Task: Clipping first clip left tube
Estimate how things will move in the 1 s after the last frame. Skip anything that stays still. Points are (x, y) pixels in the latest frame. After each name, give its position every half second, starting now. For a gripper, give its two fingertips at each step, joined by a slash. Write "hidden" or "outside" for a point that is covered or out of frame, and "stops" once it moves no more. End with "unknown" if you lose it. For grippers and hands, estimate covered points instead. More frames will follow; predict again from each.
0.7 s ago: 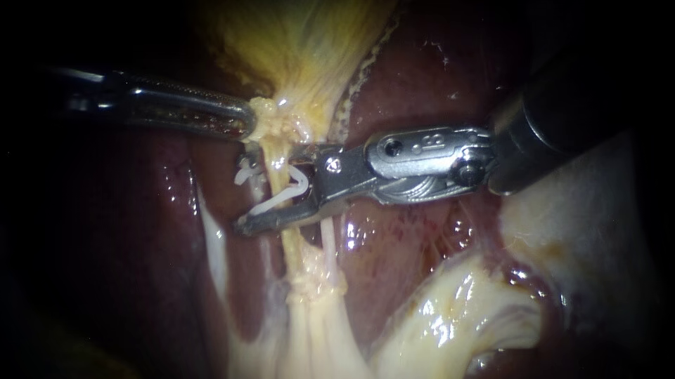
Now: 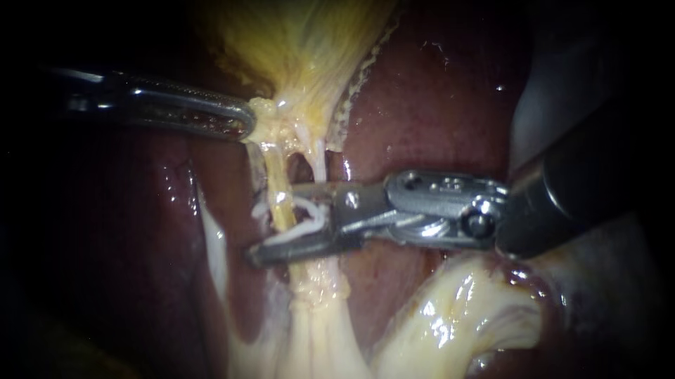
white surgical clip: (289, 219) (288, 290) (282, 290)
right gripper: (248, 257)/(257, 198) (253, 334)/(257, 272) (243, 311)/(245, 281)

